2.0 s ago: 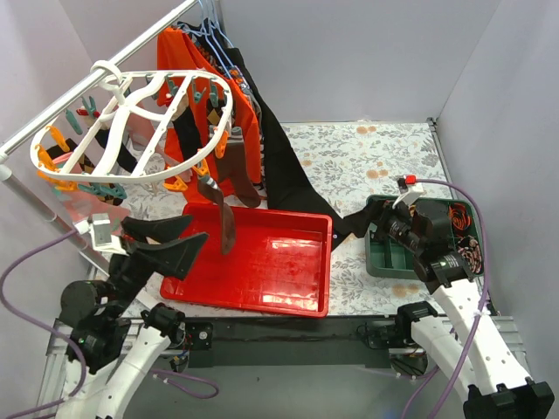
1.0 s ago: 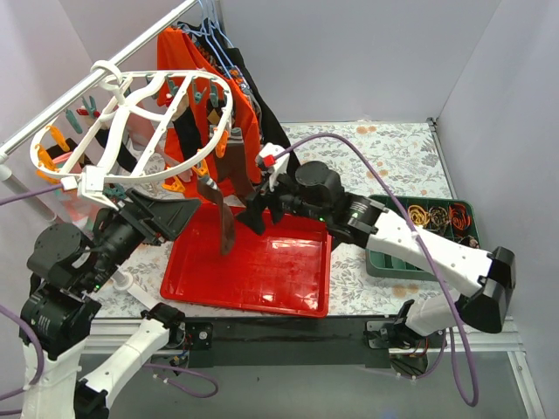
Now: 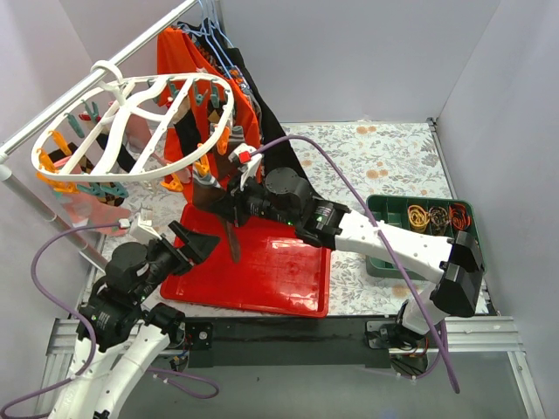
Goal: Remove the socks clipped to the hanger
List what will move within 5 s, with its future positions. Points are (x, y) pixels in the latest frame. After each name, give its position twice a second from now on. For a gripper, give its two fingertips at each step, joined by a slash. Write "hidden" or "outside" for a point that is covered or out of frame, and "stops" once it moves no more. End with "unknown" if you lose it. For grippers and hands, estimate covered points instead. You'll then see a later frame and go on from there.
brown sock with striped cuff: (216, 211) (211, 218) (213, 223) (217, 223) (217, 224) (218, 235) (222, 276) (222, 268) stops
brown sock with striped cuff: (233, 168) (238, 162) (235, 166) (237, 174) (235, 175) hidden hidden hidden hidden hidden (238, 155)
robot's left gripper: (199, 249)/(219, 236) (219, 240)/(236, 234) (227, 241)/(228, 240) (230, 243)/(231, 243) (231, 245)/(232, 244) (231, 247)/(232, 247) (228, 263)/(229, 262) (213, 273)/(232, 257) (208, 259)/(223, 248) (205, 247)/(216, 243) (203, 244)/(215, 242)
robot's right gripper: (209, 205)/(209, 205) (200, 217)/(200, 217) (207, 220)/(224, 206) (194, 180)/(215, 161) (180, 187)/(200, 167) (191, 171)/(196, 167) (194, 168)/(199, 164) (195, 172)/(200, 168) (195, 178)/(200, 175) (188, 195)/(212, 175) (245, 196)/(272, 178)

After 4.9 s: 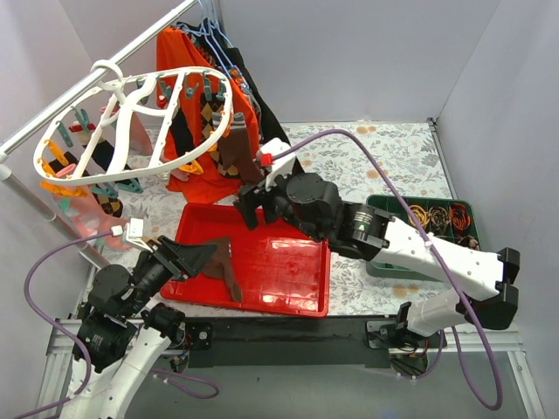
brown sock with striped cuff: (238, 155) (235, 161) (238, 161) (235, 164) (239, 161) (232, 164) (222, 183) (219, 194) (220, 201) (217, 206) (216, 206)
brown argyle sock: (218, 134) (218, 135) (220, 137) (219, 137) (220, 136) (218, 135) (217, 135) (221, 141) (224, 144) (226, 147) (227, 148)
navy sock with beige and red cuff: (180, 125) (181, 125) (183, 127) (183, 127) (183, 126) (181, 125) (182, 127) (190, 131) stops
robot's left gripper: (204, 245)/(216, 243) (202, 241)/(215, 241) (209, 246)/(224, 241) (204, 248)/(220, 242) (203, 251)/(220, 245) (202, 253)/(218, 248) (203, 250)/(219, 242) (203, 240)/(222, 231) (216, 232)/(217, 231) (217, 240)/(218, 240) (218, 245)/(219, 245)
robot's right gripper: (235, 200)/(262, 181) (273, 182)/(298, 170) (261, 174)/(283, 162) (238, 166)/(255, 152) (245, 189)/(260, 173) (235, 173)/(236, 173) (221, 200)/(221, 200) (209, 213)/(209, 213) (213, 222)/(213, 222) (218, 214)/(232, 203) (233, 141)/(251, 131)

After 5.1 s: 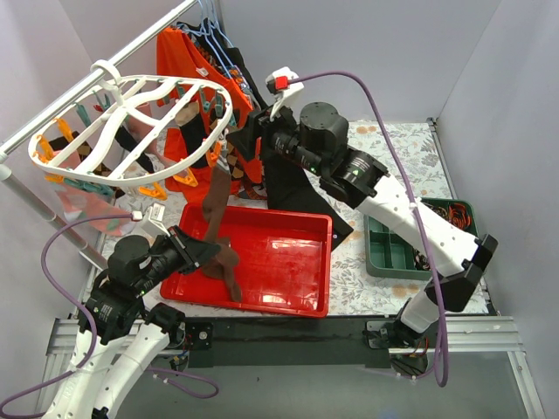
brown sock with striped cuff: (217, 206) (217, 208) (218, 211) (215, 215) (217, 216) (218, 214) (218, 212) (218, 213) (218, 231) (218, 263) (219, 268)
brown argyle sock: (227, 148) (227, 153) (236, 162) stops
robot's left gripper: (218, 246)/(220, 245) (219, 247)/(221, 247) (219, 247)/(221, 247) (220, 247)/(221, 247) (221, 248)/(222, 247) (222, 248)/(223, 247) (222, 248)/(223, 247) (221, 249)/(223, 248) (221, 252)/(222, 252) (221, 267)/(222, 266) (211, 274)/(231, 260)
robot's right gripper: (226, 135)/(244, 125) (211, 142)/(228, 132) (211, 160)/(228, 148) (214, 164)/(233, 150) (211, 169)/(232, 154) (211, 169)/(233, 152) (201, 165)/(222, 151) (202, 153)/(220, 143) (208, 145)/(210, 143) (206, 146)/(211, 144) (204, 155)/(209, 152)

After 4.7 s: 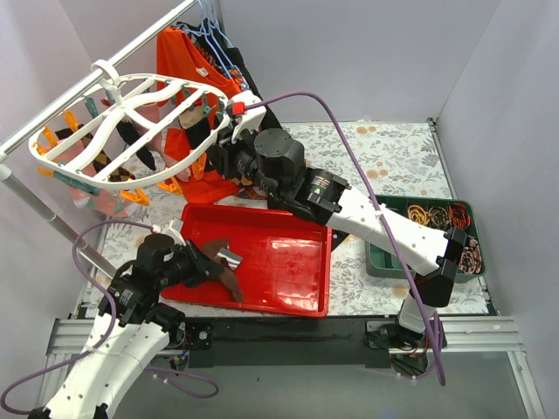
brown argyle sock: (235, 160) (233, 164) (231, 172) (226, 180) (221, 182) (222, 178) (216, 179) (231, 173) (222, 177) (214, 177) (212, 182)
navy sock with beige and red cuff: (197, 134) (200, 140) (202, 145) (201, 149) (201, 150) (203, 150) (201, 151) (204, 153) (202, 149) stops
robot's left gripper: (222, 269)/(224, 267) (213, 265)/(231, 254) (221, 235)/(234, 229) (210, 226)/(219, 222) (199, 227)/(209, 222) (196, 244)/(206, 238) (199, 258)/(209, 249) (198, 256)/(211, 246) stops
robot's right gripper: (205, 147)/(210, 145) (202, 161)/(207, 158) (191, 184)/(194, 181) (196, 212)/(212, 193) (243, 184)/(267, 164) (223, 201)/(237, 179) (213, 201)/(213, 201) (233, 196)/(244, 187) (230, 202)/(246, 180) (222, 190)/(224, 188) (215, 201)/(215, 201)

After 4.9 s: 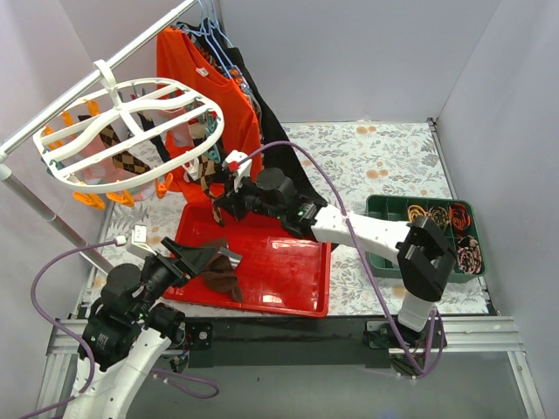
brown argyle sock: (212, 182) (212, 184) (212, 187) (212, 192) (208, 206) (205, 212) (208, 216) (209, 217) (210, 217) (209, 226) (209, 255)
navy sock with beige and red cuff: (202, 148) (202, 148) (203, 148) (204, 149) (204, 153) (204, 160) (217, 167) (196, 157) stops
white round clip hanger: (128, 134) (129, 134) (129, 134) (129, 135) (126, 135) (113, 135) stops
robot's left gripper: (201, 256)/(214, 247) (208, 240)/(226, 227) (221, 224)/(223, 223) (217, 232)/(218, 231) (216, 244)/(218, 244) (219, 249)/(220, 248) (219, 253)/(220, 253) (220, 258)/(221, 257) (221, 258)/(222, 258) (220, 262)/(221, 261) (222, 270)/(223, 269)
robot's right gripper: (215, 200)/(215, 200) (214, 203)/(214, 203) (210, 214)/(210, 214) (230, 197)/(238, 191) (223, 135)/(242, 123) (205, 149)/(223, 133) (203, 174)/(223, 155) (198, 169)/(219, 149) (187, 162)/(206, 147) (192, 153)/(197, 149) (194, 154)/(200, 150)

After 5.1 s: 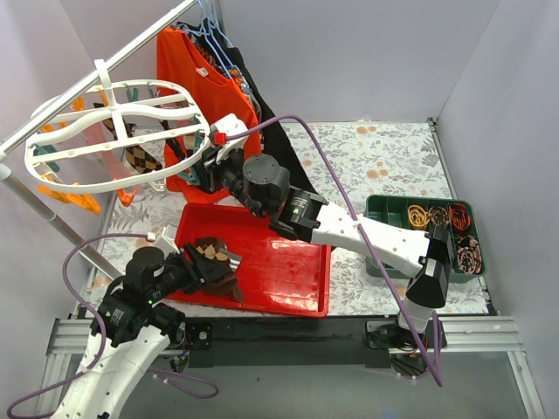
navy sock with beige and red cuff: (196, 157) (200, 159) (197, 165) (197, 168) (199, 169) (201, 171) (206, 181) (208, 192) (207, 199) stops
white round clip hanger: (117, 136) (116, 137) (111, 138) (111, 138) (114, 138) (119, 137) (118, 137) (113, 138) (108, 138) stops
robot's left gripper: (220, 274)/(228, 267) (215, 264)/(228, 256) (211, 230)/(221, 220) (208, 201)/(227, 191) (218, 184)/(238, 178) (229, 176)/(230, 175) (235, 199)/(236, 199) (241, 228)/(242, 228) (231, 239)/(232, 239) (230, 244)/(231, 244) (231, 244)/(231, 244)
robot's right gripper: (194, 155)/(200, 151) (191, 160)/(197, 156) (183, 175)/(188, 170) (180, 177)/(185, 173) (182, 176)/(188, 171) (187, 178)/(193, 174) (205, 185)/(222, 173) (227, 175)/(245, 164) (198, 156)/(220, 139) (196, 164)/(217, 147) (197, 159)/(218, 142)

